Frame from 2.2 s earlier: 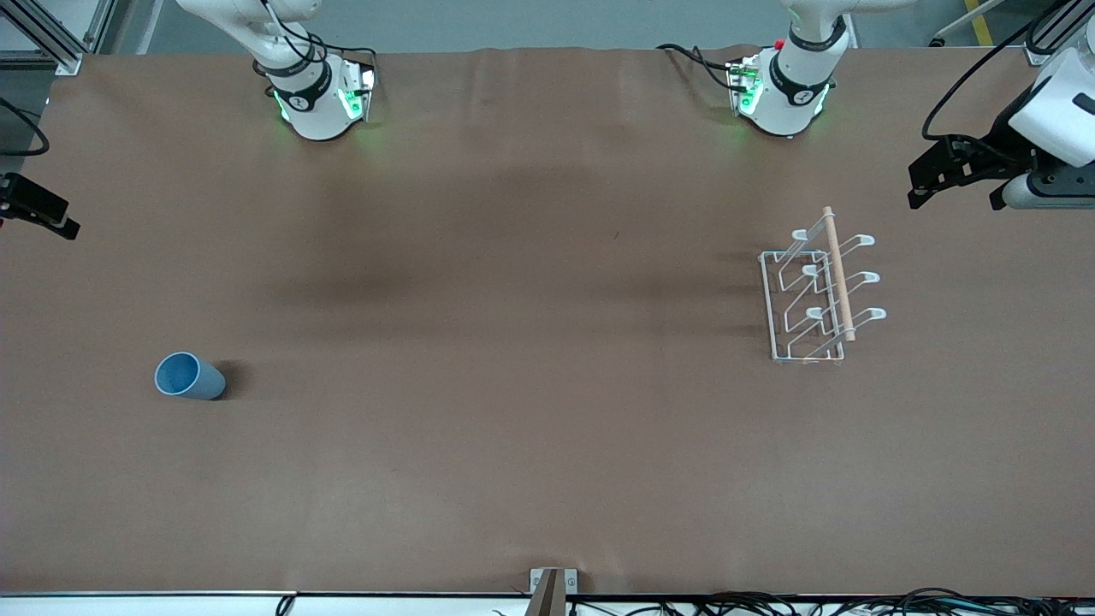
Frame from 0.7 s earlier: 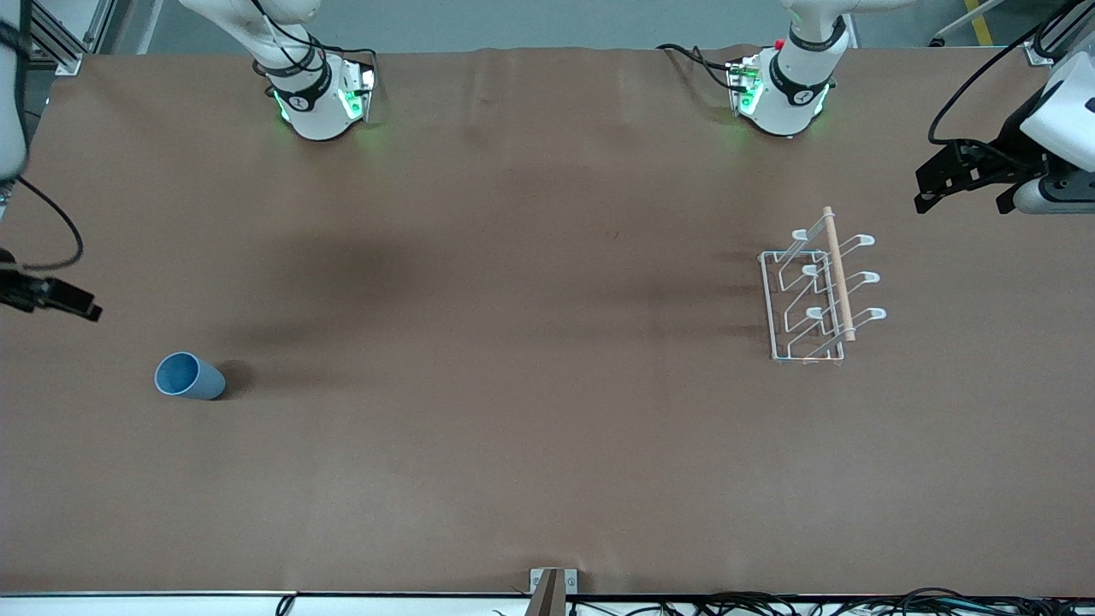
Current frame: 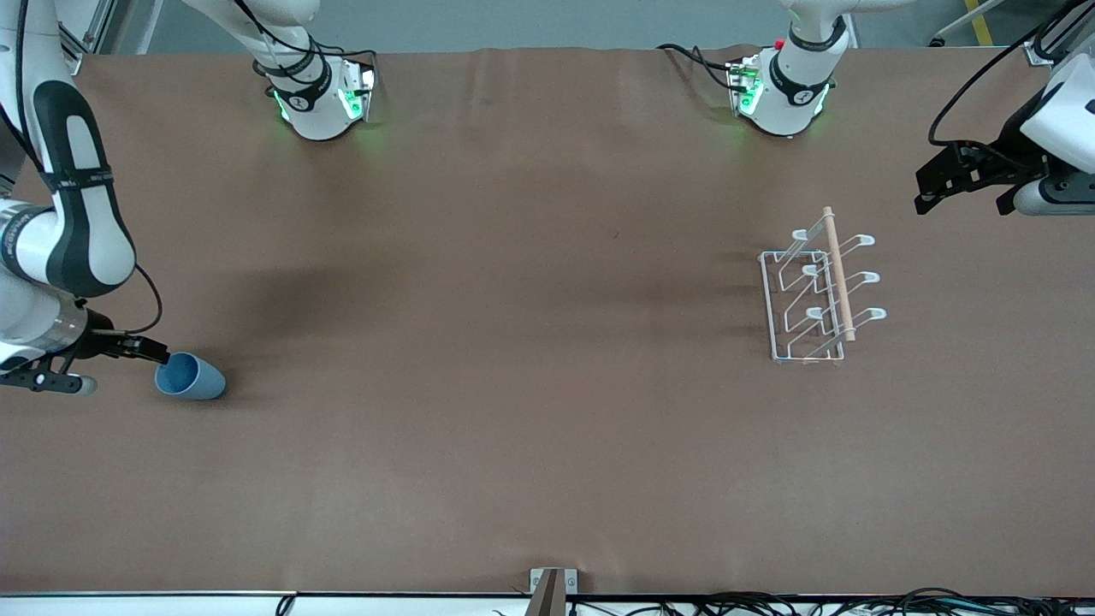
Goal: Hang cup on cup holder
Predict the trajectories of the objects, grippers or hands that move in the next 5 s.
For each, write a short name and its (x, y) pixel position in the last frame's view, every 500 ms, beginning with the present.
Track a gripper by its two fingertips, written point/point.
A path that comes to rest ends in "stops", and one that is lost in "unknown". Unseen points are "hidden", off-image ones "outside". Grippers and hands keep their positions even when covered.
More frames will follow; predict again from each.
blue cup: (190, 376) (190, 376) (189, 376) (237, 358) (358, 324) (450, 296) (513, 272) (550, 253) (552, 245) (570, 251) (611, 268)
robot's left gripper: (921, 209)/(997, 208) (921, 209)/(997, 208) (921, 209)/(996, 209) (920, 208)/(996, 208) (860, 203)/(934, 211) (691, 186)/(757, 214) (576, 176)/(633, 216) (546, 204)/(592, 252) (547, 219)/(585, 268) (550, 228)/(578, 270) (617, 247)/(647, 284)
robot's right gripper: (117, 353)/(162, 359) (150, 369)/(177, 372) (160, 378)/(163, 378) (194, 357)/(196, 357) (339, 330)/(341, 330) (446, 293)/(447, 292) (506, 274)/(506, 273) (531, 253)/(531, 253) (534, 247)/(534, 247) (534, 248)/(535, 247) (528, 244)/(534, 238)

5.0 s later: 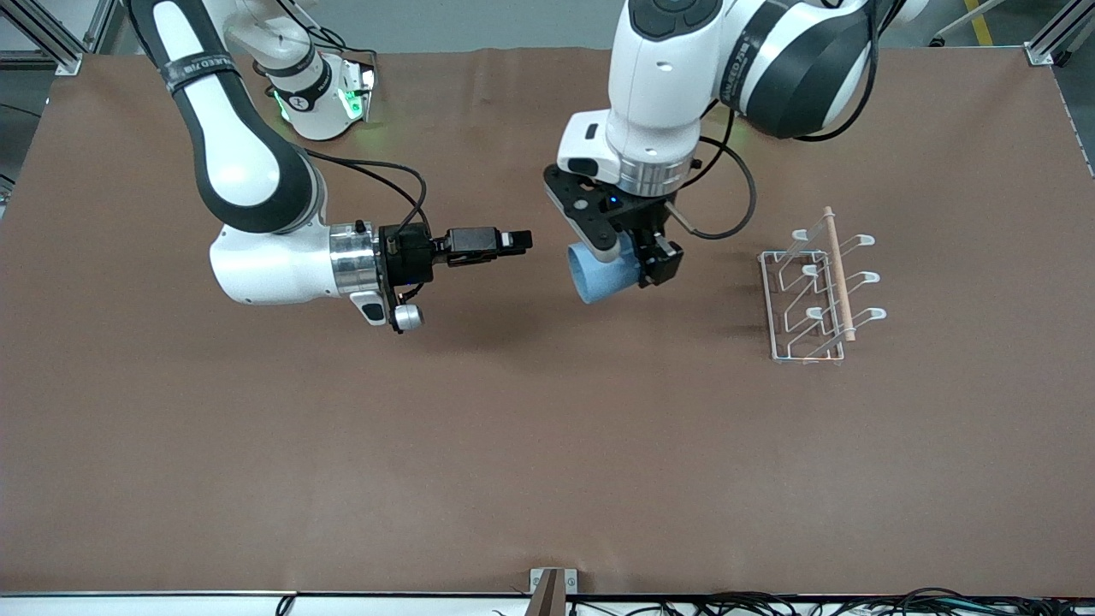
blue cup: (607, 267) (690, 284) (776, 296) (856, 308) (839, 307) (820, 310) (798, 320) stops
robot's left gripper: (614, 246)/(643, 283) (736, 271)/(764, 308) (844, 285)/(863, 325) (858, 289)/(871, 329) (846, 287)/(857, 325) (830, 289)/(848, 327) (815, 294)/(856, 327) (832, 277)/(907, 284) (885, 233)/(973, 229) (930, 231)/(1012, 226) (920, 193)/(994, 188)
robot's right gripper: (529, 244)/(535, 238) (422, 295)/(439, 289) (269, 311)/(298, 305) (224, 308)/(272, 309) (169, 266)/(230, 272) (101, 244)/(166, 254) (99, 245)/(165, 254) (86, 244)/(153, 252) (54, 223)/(123, 232) (42, 219)/(111, 226) (46, 212)/(114, 220)

